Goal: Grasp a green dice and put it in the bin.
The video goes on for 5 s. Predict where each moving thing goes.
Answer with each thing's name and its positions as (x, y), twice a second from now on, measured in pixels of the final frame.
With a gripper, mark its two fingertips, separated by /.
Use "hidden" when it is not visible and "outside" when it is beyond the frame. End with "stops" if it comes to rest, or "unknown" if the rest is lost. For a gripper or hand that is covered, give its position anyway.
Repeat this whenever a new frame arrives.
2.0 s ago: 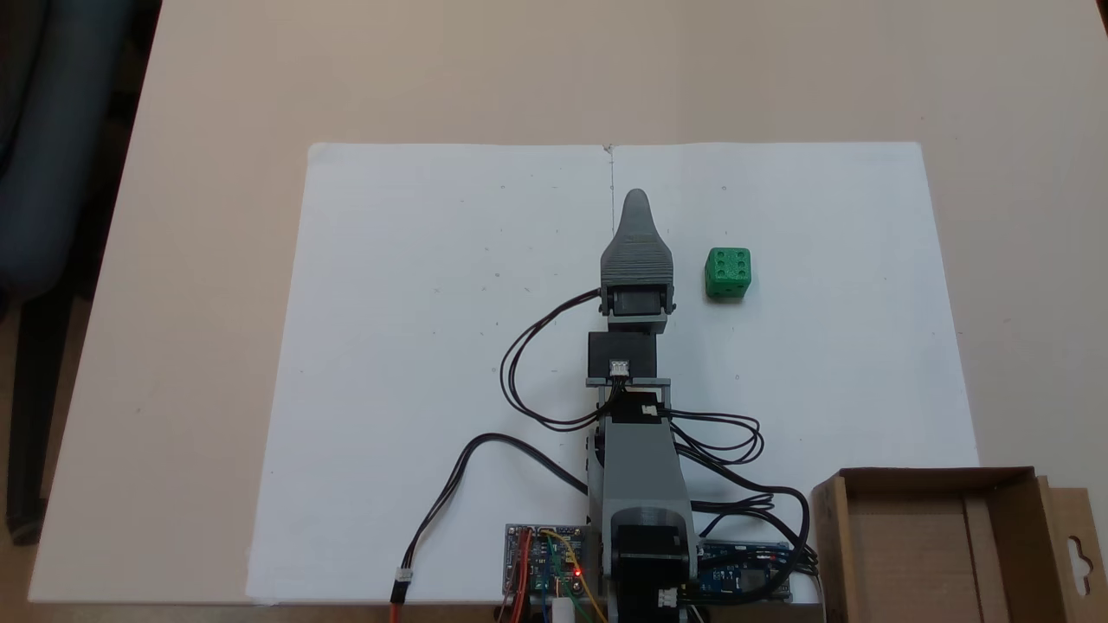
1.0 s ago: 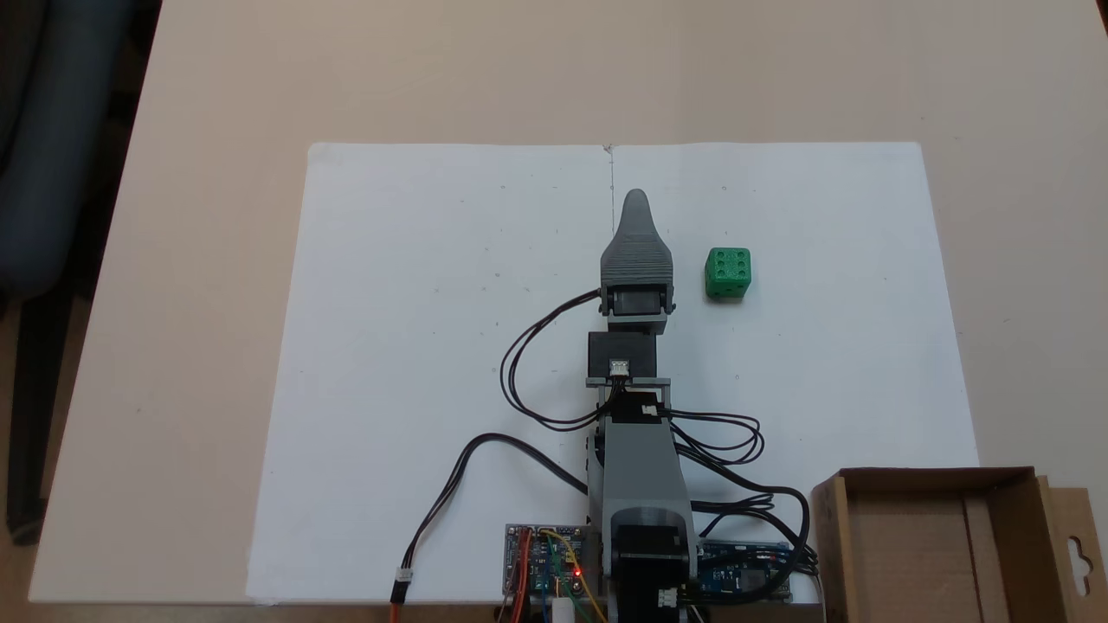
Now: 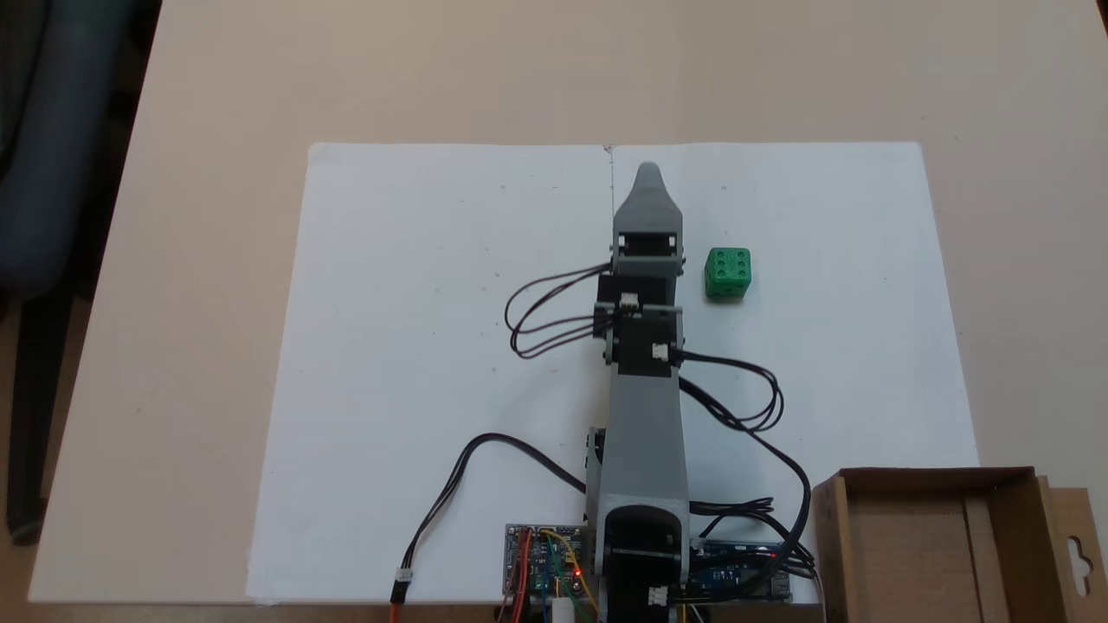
gray robot gripper: (649, 164)/(649, 173) (655, 202)/(655, 211) (662, 240)/(662, 249) (674, 245)/(674, 254) (689, 243)/(688, 252) (703, 241)/(701, 249) (719, 238)/(715, 249) (744, 242)/(738, 255) (756, 240)/(742, 267) (751, 238)/(733, 275) (743, 238)/(721, 285)

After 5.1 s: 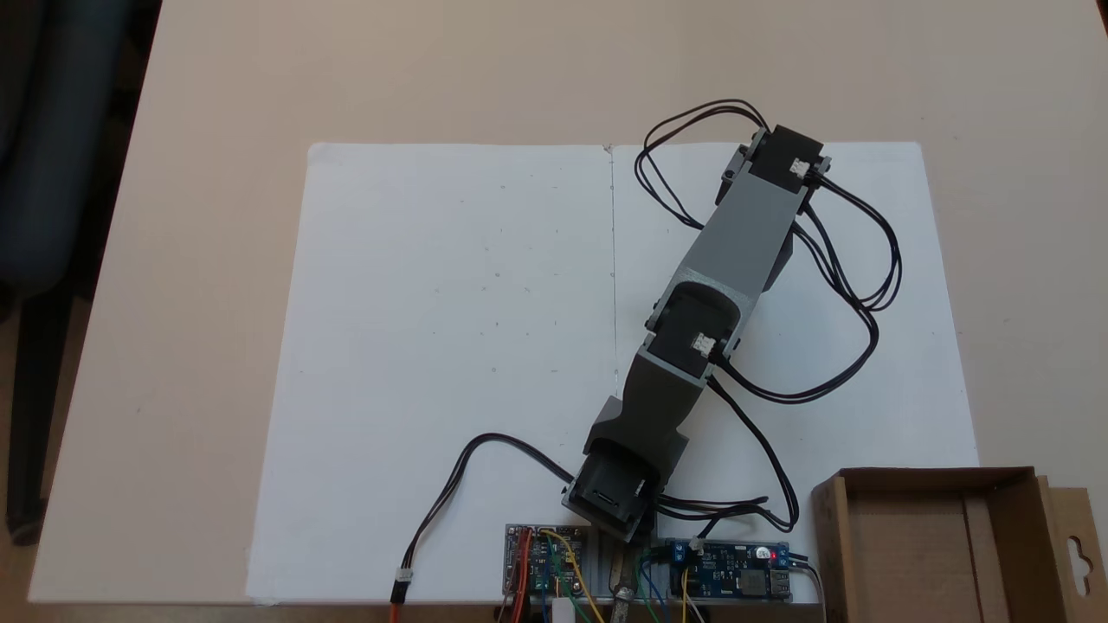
gray robot gripper: (741, 239)/(718, 287) (739, 241)/(717, 291) (739, 242)/(717, 292) (736, 251)/(713, 301) (736, 254)/(713, 302) (736, 254)/(714, 301) (735, 256)/(718, 293) (734, 258)/(720, 289) (734, 255)/(720, 286) (718, 239)/(708, 271) (760, 244)/(744, 273)

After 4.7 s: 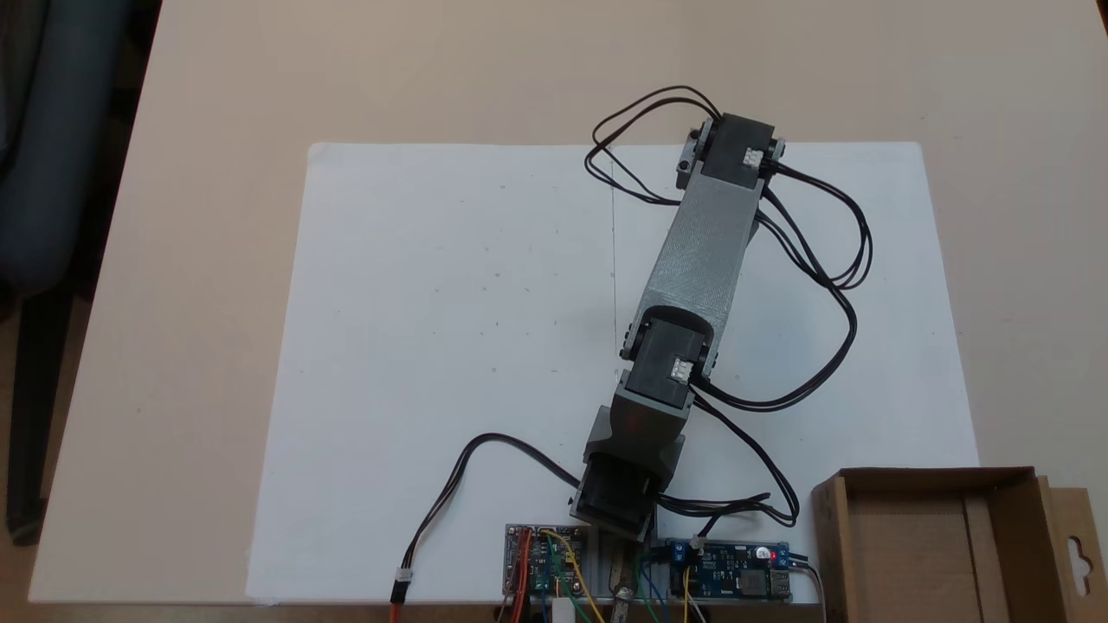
gray robot gripper: (708, 230)/(699, 263) (795, 253)/(774, 280) (940, 384)/(905, 391) (975, 486)/(938, 485) (995, 497)/(931, 491) (1034, 331)/(950, 362) (927, 198)/(862, 254) (723, 86)/(703, 162) (671, 93)/(664, 152) (657, 130)/(654, 163) (647, 158)/(645, 173)

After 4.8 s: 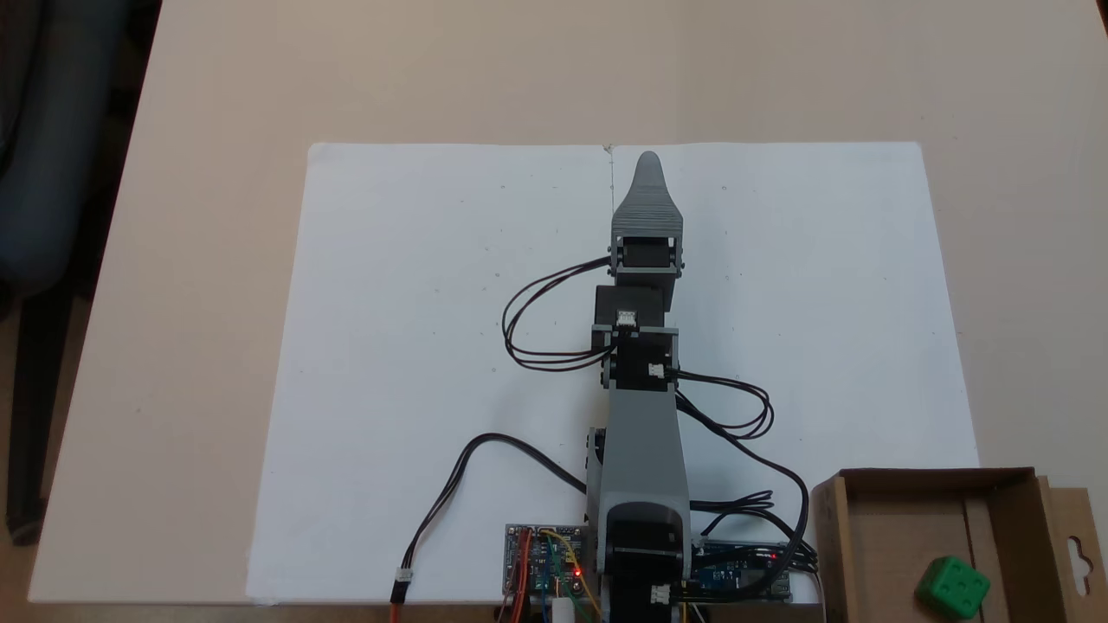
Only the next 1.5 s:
gray robot gripper: (649, 152)/(648, 170) (643, 166)/(641, 179) (638, 179)/(635, 188) (632, 192)/(628, 197)

